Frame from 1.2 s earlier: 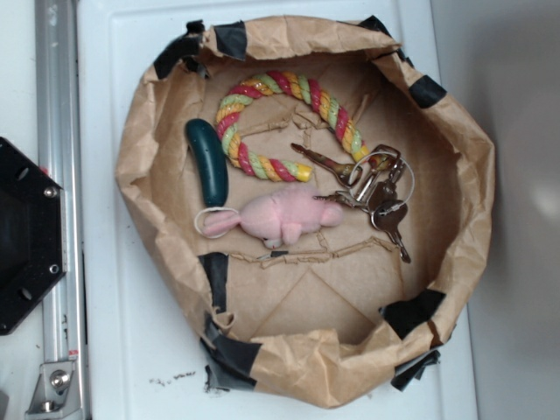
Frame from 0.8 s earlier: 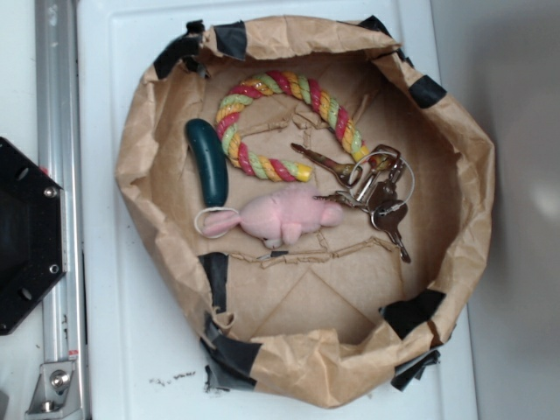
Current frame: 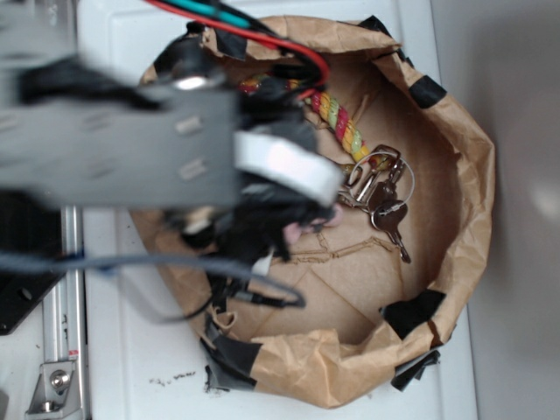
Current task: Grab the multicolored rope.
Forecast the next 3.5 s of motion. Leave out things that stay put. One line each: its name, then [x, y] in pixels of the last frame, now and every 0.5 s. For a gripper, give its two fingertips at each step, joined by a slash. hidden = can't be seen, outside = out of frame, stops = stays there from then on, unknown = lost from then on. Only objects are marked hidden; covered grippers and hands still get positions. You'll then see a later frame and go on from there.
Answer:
multicolored rope: [285, 125] [285, 125] [285, 125] [285, 125] [285, 125] [289, 128] [280, 131] [270, 133]
bunch of keys: [371, 190] [372, 190] [375, 191] [367, 197] [365, 199] [371, 201] [377, 205] [380, 208]
dark green toy cucumber: hidden [208, 162] [208, 162] [208, 162] [208, 162] [210, 162] [196, 181] [183, 199]
robot gripper: [270, 210]/[280, 124] [298, 199]/[308, 117] [311, 168]/[350, 109] [314, 143]/[357, 91] [303, 135]/[342, 84] [315, 124]/[338, 94] [308, 122]/[323, 98] [296, 123]/[306, 98]

